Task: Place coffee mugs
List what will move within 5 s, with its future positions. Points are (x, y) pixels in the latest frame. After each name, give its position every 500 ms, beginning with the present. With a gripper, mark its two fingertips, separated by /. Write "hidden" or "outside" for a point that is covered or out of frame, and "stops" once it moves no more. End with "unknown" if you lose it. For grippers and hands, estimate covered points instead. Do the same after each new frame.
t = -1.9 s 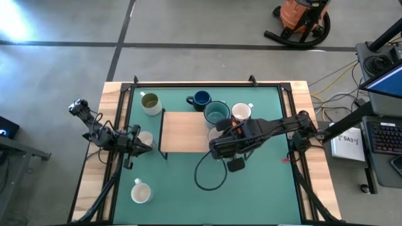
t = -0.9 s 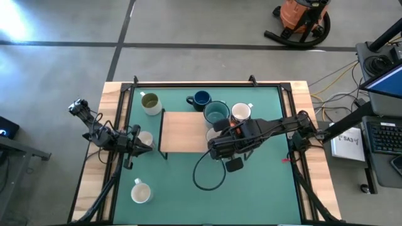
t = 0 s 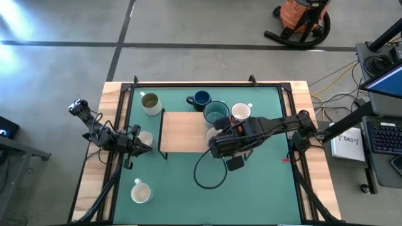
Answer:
robot's left gripper: (152, 149)/(152, 149) (152, 149)/(152, 149) (152, 149)/(152, 149) (152, 149)/(152, 149) (153, 148)/(153, 148) (153, 146)/(153, 146) (149, 136)/(149, 136) (144, 121)/(144, 121) (150, 106)/(150, 106) (145, 96)/(145, 96) (148, 97)/(150, 98)
robot's right gripper: (220, 147)/(219, 143) (224, 144)/(223, 140) (234, 148)/(234, 145) (236, 166)/(236, 162) (244, 179)/(243, 177) (251, 173)/(249, 171) (246, 164)/(245, 162) stops

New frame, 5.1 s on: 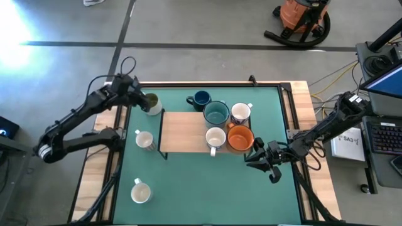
robot's left gripper: (149, 98)/(151, 100) (150, 104)/(153, 106) (152, 105)/(156, 108) (157, 99)/(160, 103) (169, 92)/(170, 96) (185, 92)/(184, 97) (192, 97)/(190, 102) (197, 100)/(195, 105) stops

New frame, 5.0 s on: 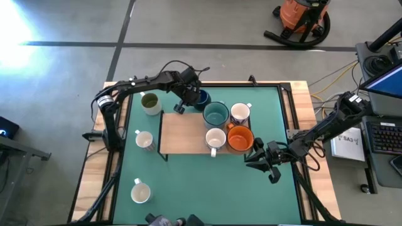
dark blue mug: (200, 100) (201, 98) (199, 95) (194, 92) (187, 94) (184, 108) (184, 120) (184, 121) (185, 119) stops
robot's left gripper: (195, 103)/(194, 104) (198, 101)/(197, 103) (196, 102)/(195, 102) (188, 99)/(188, 99) (177, 99)/(177, 99) (172, 111)/(171, 111) (171, 122)/(170, 122) (174, 125)/(172, 126) (177, 122)/(173, 125) (181, 120)/(177, 124) (181, 120)/(179, 123)

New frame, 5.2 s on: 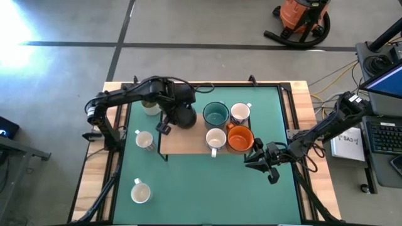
robot's left gripper: (180, 121)/(180, 122) (178, 122)/(177, 122) (178, 122)/(177, 122) (174, 123)/(173, 123) (173, 127)/(171, 127) (176, 126)/(170, 128) (176, 126)/(170, 130) (182, 121)/(178, 127) (191, 117)/(191, 124) (186, 116)/(189, 122) (186, 120)/(187, 123)

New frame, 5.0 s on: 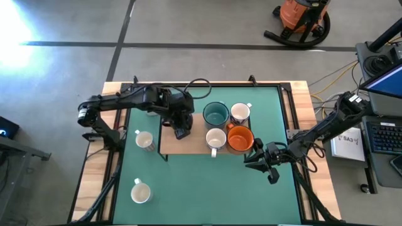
dark blue mug: (183, 122) (185, 123) (187, 124) (184, 130) (181, 135) (181, 135) (181, 135) (184, 134) (188, 131) (192, 128) (191, 123)
robot's left gripper: (186, 120)/(187, 123) (185, 129)/(185, 129) (176, 131)/(176, 131) (172, 135)/(172, 135) (171, 137)/(170, 138) (175, 133)/(170, 138) (177, 136)/(171, 143) (178, 136)/(174, 141) (180, 135)/(180, 136) (182, 133)/(182, 133) (182, 128)/(182, 129)

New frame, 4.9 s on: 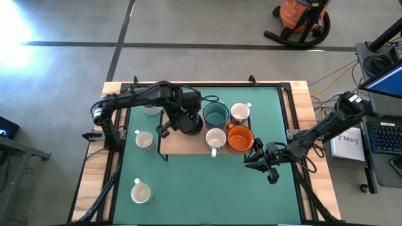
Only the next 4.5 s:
robot's left gripper: (182, 129)/(182, 129) (182, 126)/(182, 126) (183, 124)/(181, 126) (189, 118)/(184, 122) (187, 116)/(182, 121) (176, 111)/(172, 118) (152, 111)/(150, 118) (146, 120)/(144, 126) (148, 128)/(148, 134) (147, 131)/(146, 137)

